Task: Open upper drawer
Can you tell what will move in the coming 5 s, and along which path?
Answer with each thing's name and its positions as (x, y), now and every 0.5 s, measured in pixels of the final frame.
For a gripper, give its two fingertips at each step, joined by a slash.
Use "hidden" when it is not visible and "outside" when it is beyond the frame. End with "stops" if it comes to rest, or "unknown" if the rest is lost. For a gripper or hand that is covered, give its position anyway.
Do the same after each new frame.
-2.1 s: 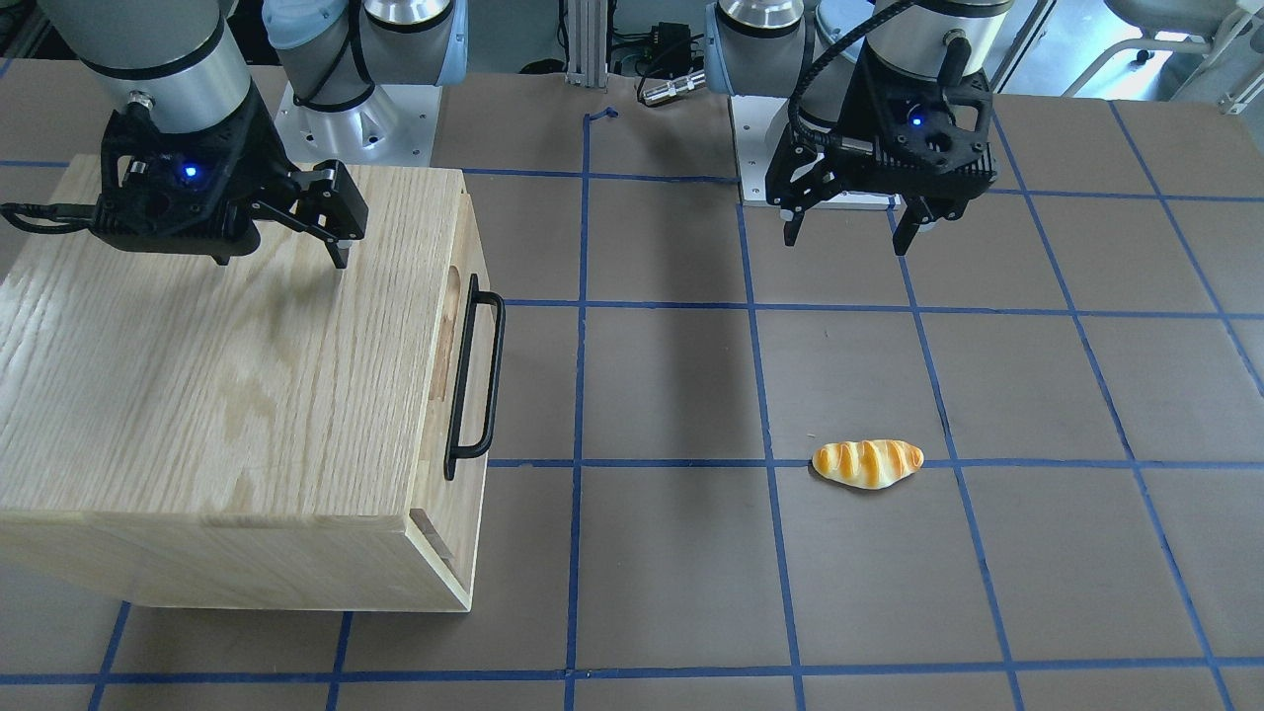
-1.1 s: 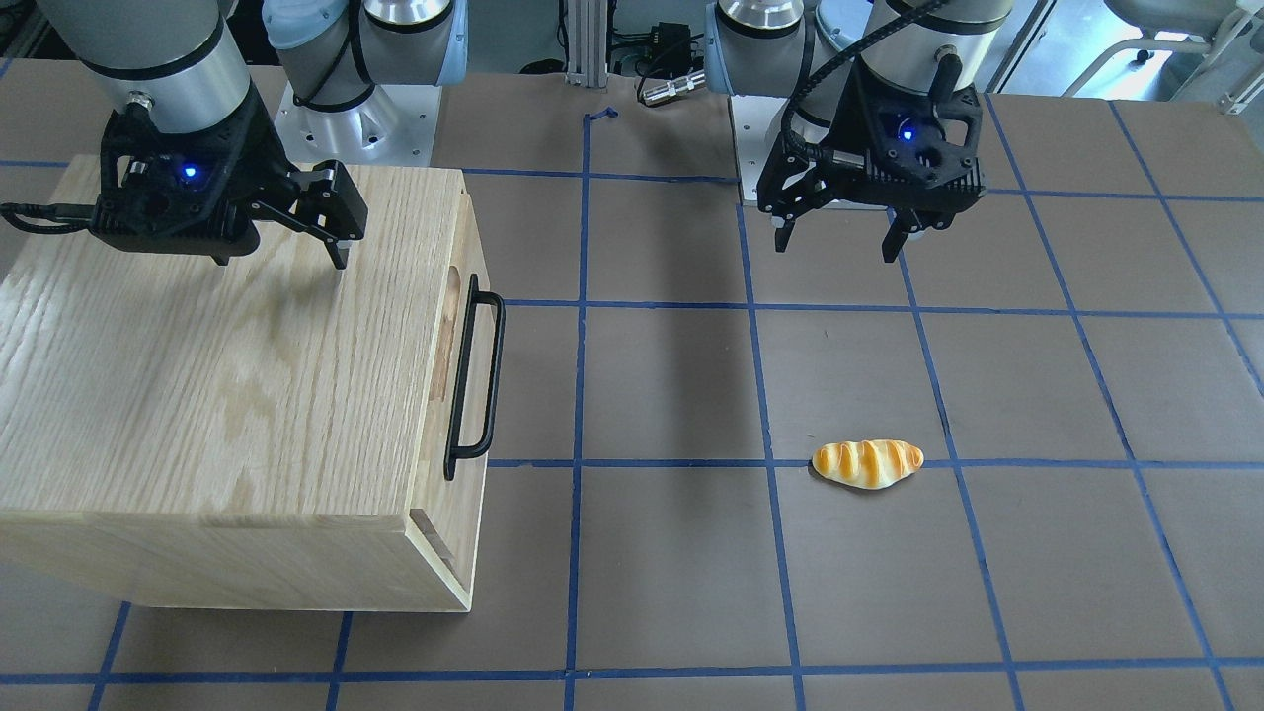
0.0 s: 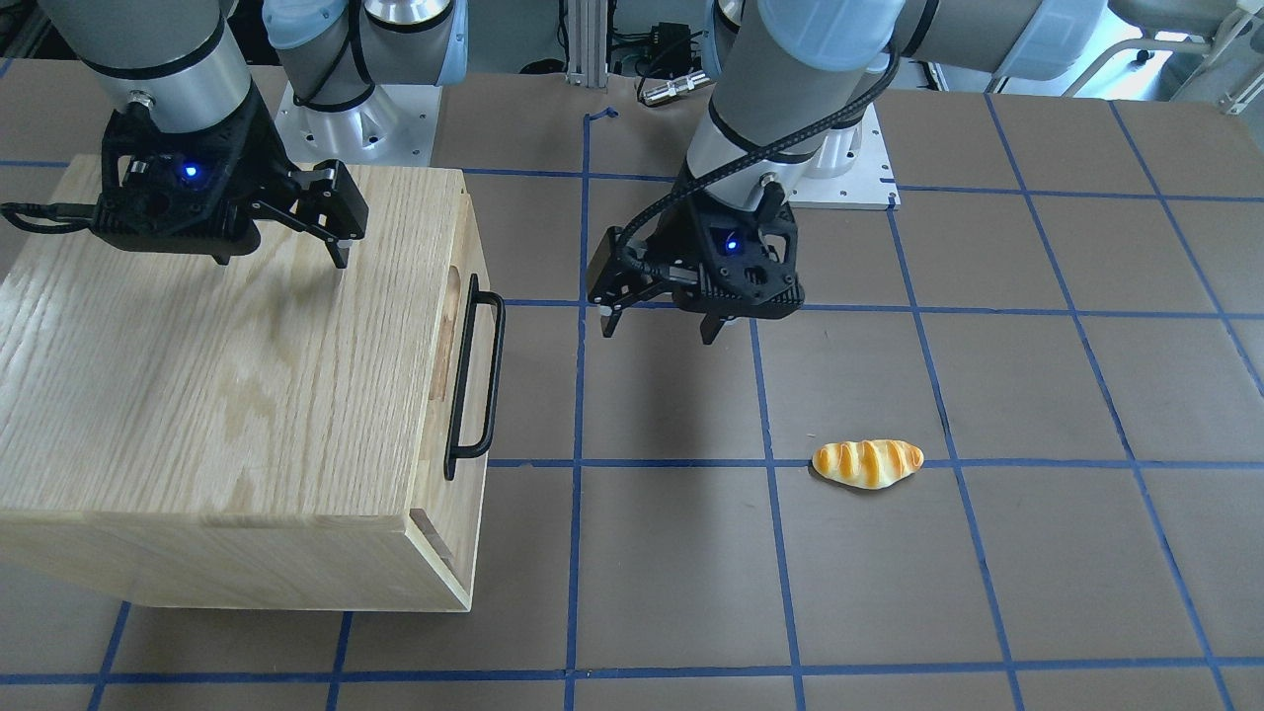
wooden upper drawer with black handle: (257, 379) (257, 379) (257, 379) (257, 379) (257, 379) (257, 379) (257, 379) (260, 379) (263, 379) (266, 379) (297, 381)
robot's left gripper: (718, 330)/(626, 324) (607, 348)/(518, 343) (580, 358)/(492, 352) (571, 363)/(484, 357) (569, 370)/(483, 364) (569, 378)/(482, 368) (570, 381)/(483, 371) (570, 384)/(484, 372) (575, 384)/(489, 368) (586, 388)/(500, 369) (616, 393)/(531, 372)

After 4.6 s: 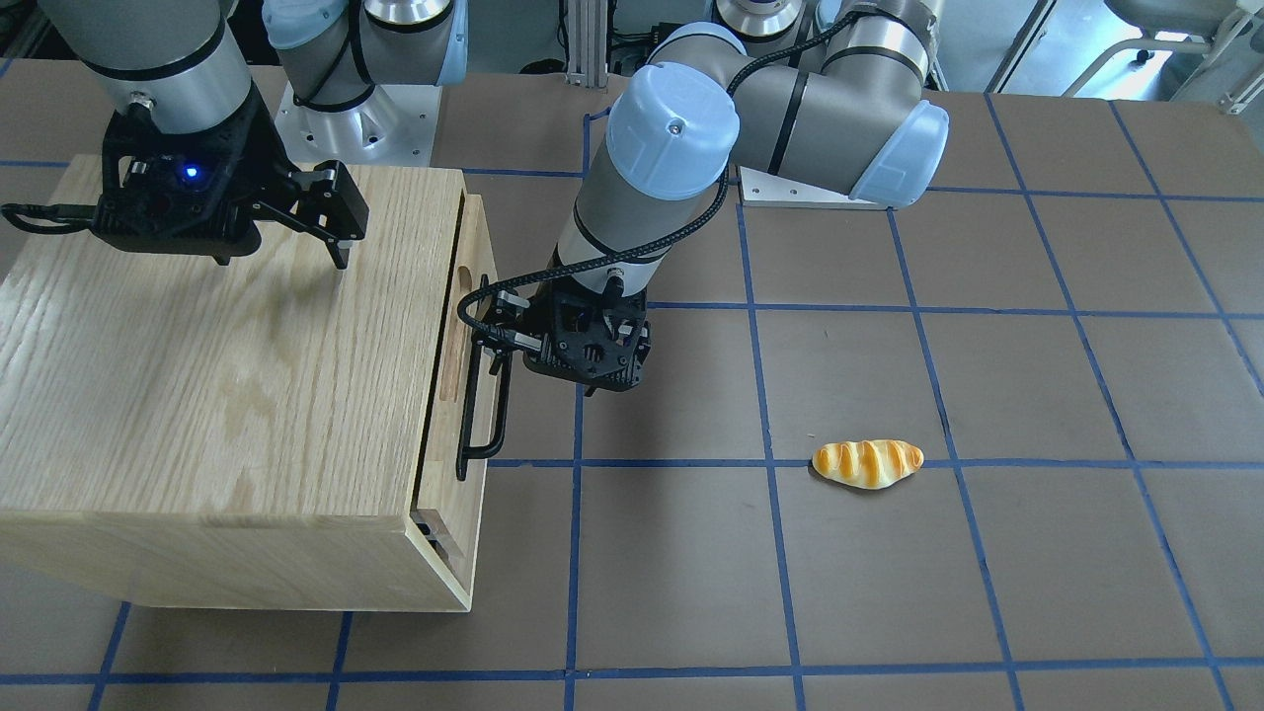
wooden upper drawer with black handle: (267, 379) (301, 381) (335, 383) (374, 386) (414, 389) (439, 391) (444, 391) stops
robot's left gripper: (588, 388)/(502, 369) (620, 394)/(535, 374) (656, 402)/(571, 381) (695, 409)/(610, 388) (727, 415)/(643, 398) (752, 419)/(668, 403) (762, 417)/(678, 401) (755, 396)/(671, 381) (784, 351)/(697, 334) (911, 289)/(816, 276) (957, 236)/(854, 232)

